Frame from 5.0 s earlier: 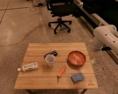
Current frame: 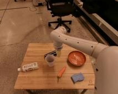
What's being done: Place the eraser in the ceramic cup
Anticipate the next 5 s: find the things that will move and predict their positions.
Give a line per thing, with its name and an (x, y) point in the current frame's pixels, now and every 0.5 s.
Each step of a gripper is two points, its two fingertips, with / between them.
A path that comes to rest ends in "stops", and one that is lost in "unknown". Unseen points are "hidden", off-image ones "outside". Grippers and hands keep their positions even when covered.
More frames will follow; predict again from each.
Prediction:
robot's right gripper: (58, 58)/(55, 50) (56, 58)/(53, 50) (55, 57)/(53, 52) (55, 58)/(52, 51) (54, 54)/(49, 45) (51, 54)/(46, 45) (49, 55)/(45, 47) (49, 59)/(44, 51) (48, 61)/(44, 53) (48, 59)/(45, 55) (46, 56)/(46, 56)

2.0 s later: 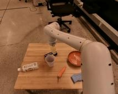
robot's right gripper: (54, 54)/(49, 45) (51, 54)/(46, 45) (49, 55)/(45, 47) (49, 59)/(44, 51) (48, 61)/(44, 53) (48, 59)/(45, 55) (46, 56)/(46, 56) (46, 55)/(46, 55) (46, 54)/(45, 53) (46, 53)/(45, 52) (46, 53)/(44, 51)

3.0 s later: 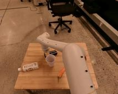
black striped eraser: (51, 55) (51, 54) (51, 54) (50, 53) (50, 53) (50, 53) (50, 52) (50, 52) (50, 52) stops
robot's right gripper: (46, 56)/(46, 56) (46, 55)/(46, 55) (46, 54)/(45, 53) (46, 53)/(45, 52) (46, 53)/(44, 51) (46, 52)/(44, 50) (45, 52)/(44, 49) (45, 52)/(44, 50) (46, 53)/(44, 50) (46, 53)/(44, 51) (46, 55)/(44, 52)

